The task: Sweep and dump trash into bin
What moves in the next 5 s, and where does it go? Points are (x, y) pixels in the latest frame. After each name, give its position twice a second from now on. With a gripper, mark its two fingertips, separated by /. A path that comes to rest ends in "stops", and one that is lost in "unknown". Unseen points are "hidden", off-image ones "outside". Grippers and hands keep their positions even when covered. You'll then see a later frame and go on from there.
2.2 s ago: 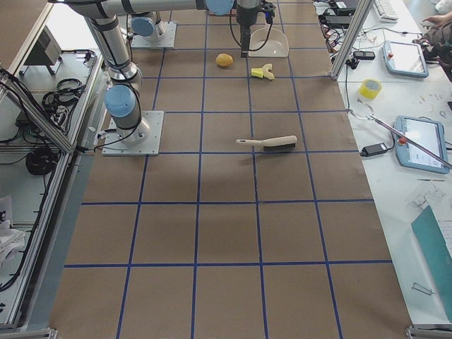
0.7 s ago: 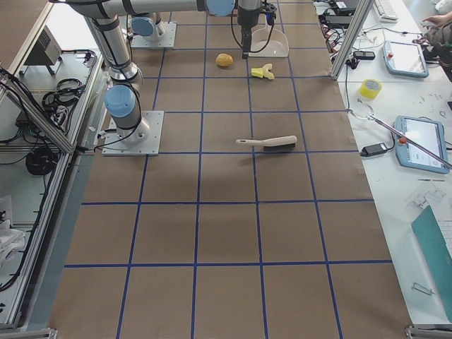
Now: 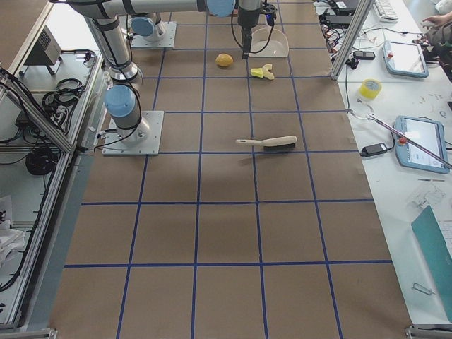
beige hand brush: (273, 143) (273, 143) (273, 143) (273, 143) (273, 143) (273, 143) (273, 143) (273, 143) (276, 138) (278, 132) (274, 112)
robot's left gripper: outside outside outside (266, 0)/(250, 2) (273, 11)/(259, 11) (275, 16)/(261, 16) (275, 19)/(262, 19) (273, 21)/(265, 21) stops
robot's right gripper: (244, 45)/(245, 59) (244, 45)/(245, 59) (245, 46)/(245, 60) (247, 53)/(247, 67) (253, 84)/(252, 99) (248, 115)/(250, 130) (248, 131)/(254, 146) (247, 137)/(252, 151) (247, 143)/(249, 148) (252, 135)/(254, 139) (253, 104)/(254, 108)

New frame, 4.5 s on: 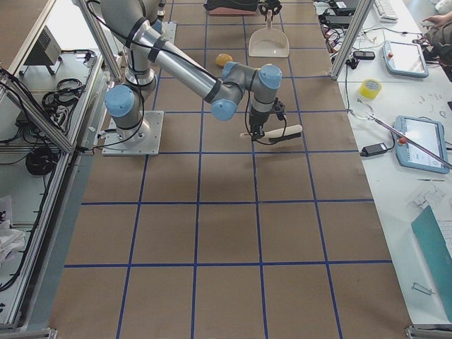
beige hand brush: (278, 133) (274, 114) (270, 94) (267, 81) (265, 74) (263, 66) (263, 57) (262, 49) (260, 47) (255, 50) (243, 55)
beige dustpan: (269, 42) (269, 42) (269, 42) (269, 42) (269, 42) (269, 42) (269, 42) (269, 42) (269, 41) (263, 40) (248, 41)
yellow sponge piece: hidden hidden hidden (257, 73) hidden hidden (258, 45) hidden hidden (252, 41) (238, 43)
pale yellow curved scrap: hidden hidden hidden (267, 70) (266, 66) (266, 61) (267, 52) hidden hidden (261, 42) (246, 44)
robot's left gripper: (271, 21)/(266, 21) (271, 21)/(266, 21) (271, 22)/(266, 22) (271, 22)/(266, 22) (271, 22)/(266, 22) (271, 22)/(266, 22) (271, 22)/(266, 22) (271, 22)/(266, 22) (271, 21)/(266, 22) (268, 18)/(263, 18) (248, 16)/(243, 16)
robot's right gripper: (252, 137)/(253, 142) (254, 107)/(254, 111) (246, 85)/(246, 88) (240, 76)/(240, 80) (239, 69)/(239, 73) (242, 61)/(241, 65) (243, 51)/(242, 54) (241, 42)/(239, 45) (241, 34)/(239, 37) (231, 39)/(230, 43) (205, 54)/(204, 57)

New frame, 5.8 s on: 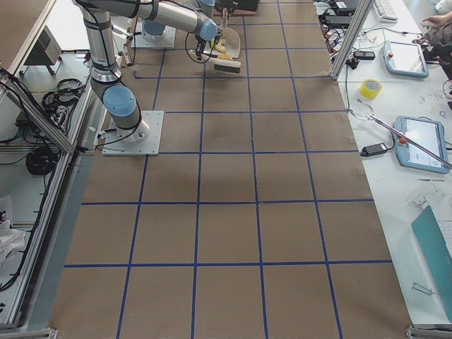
beige hand brush: (222, 64) (223, 58) (222, 49) (224, 44) (230, 46) (239, 54) (260, 78) (280, 103) (283, 129) (282, 146) (276, 145)
beige dustpan: (222, 42) (223, 42) (224, 42) (226, 41) (229, 38) (231, 35) hidden hidden hidden hidden hidden
orange potato-shaped lump: (225, 59) (228, 53) (233, 46) (238, 42) (240, 39) (242, 37) hidden hidden hidden hidden hidden
yellow sponge piece: (214, 47) (214, 47) hidden hidden hidden (222, 36) hidden hidden hidden hidden hidden
pale yellow curved scrap: (220, 47) (221, 46) hidden hidden hidden (232, 38) hidden hidden hidden hidden hidden
robot's left gripper: (228, 20)/(223, 19) (229, 22)/(224, 22) (230, 22)/(225, 21) (232, 21)/(227, 20) (233, 21)/(228, 20) (239, 8)/(234, 8) outside outside outside outside outside
robot's right gripper: (201, 57)/(199, 60) (203, 54)/(201, 57) (204, 40)/(202, 44) (202, 32)/(200, 35) (207, 38)/(206, 41) (215, 43)/(214, 46) (234, 60)/(233, 63) (254, 97)/(254, 101) (262, 134)/(262, 138) (255, 143)/(255, 147) (250, 141)/(250, 146)

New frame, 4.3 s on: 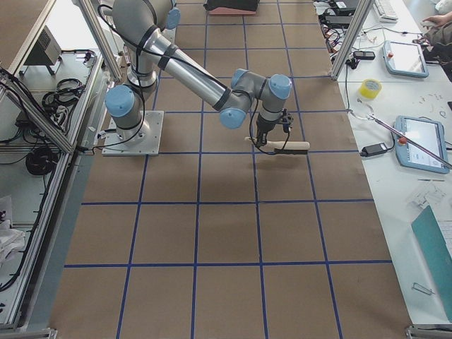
beige hand brush: (285, 146) (277, 146) (276, 145) (275, 145) (274, 145) stops
beige dustpan: hidden hidden hidden (265, 3) (266, 16) (268, 33) (267, 41) stops
robot's left gripper: outside outside outside outside outside (270, 18)/(265, 17) (270, 22)/(265, 22) (274, 20)/(265, 20) (277, 3)/(263, 7) outside outside
robot's right gripper: (257, 142)/(257, 147) (251, 142)/(251, 146) (250, 140)/(250, 145) (249, 140)/(249, 145) (248, 140)/(248, 145) (247, 140)/(247, 145) (249, 137)/(249, 147) (257, 124)/(258, 136) (259, 87)/(261, 100) (247, 59)/(250, 70) (243, 47)/(247, 58)

